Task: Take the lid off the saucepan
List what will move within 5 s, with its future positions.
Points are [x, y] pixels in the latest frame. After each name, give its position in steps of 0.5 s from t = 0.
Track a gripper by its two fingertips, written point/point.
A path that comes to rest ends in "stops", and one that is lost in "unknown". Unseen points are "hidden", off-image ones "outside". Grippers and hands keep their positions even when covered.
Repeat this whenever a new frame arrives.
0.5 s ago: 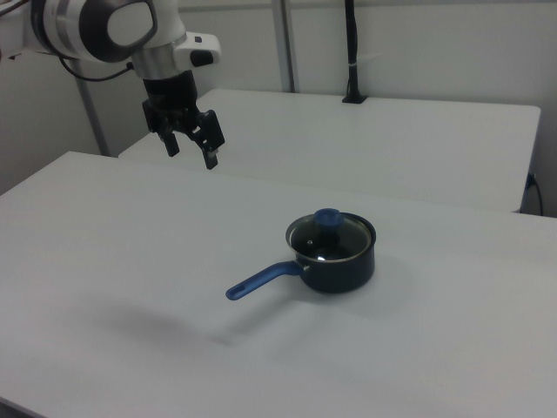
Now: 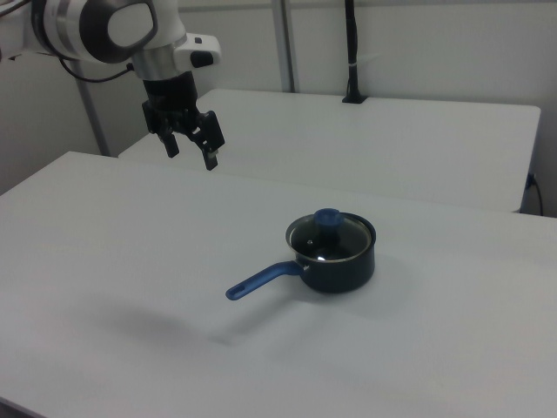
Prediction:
glass lid with blue knob: [329, 235] [329, 235] [329, 235] [329, 235] [329, 235] [329, 235] [329, 234] [331, 222] [281, 236] [225, 254] [186, 269]
gripper: [213, 167]/[177, 156] [213, 167]/[177, 156] [231, 174]/[196, 166] [303, 184]/[274, 168] [337, 220]/[319, 196] [342, 228]/[324, 205] [344, 230]/[329, 216] [346, 217]/[331, 203] [287, 185]/[270, 175] [214, 226]/[194, 220] [206, 256]/[181, 254]

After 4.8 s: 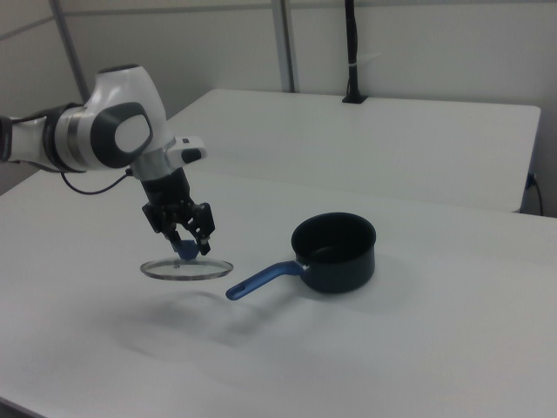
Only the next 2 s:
glass lid with blue knob: [186, 266] [185, 276] [184, 287] [183, 298] [183, 298]
gripper: [207, 253]/[182, 250] [197, 265]/[173, 263] [201, 269]/[168, 265] [200, 239]/[168, 234] [203, 176]/[178, 161]

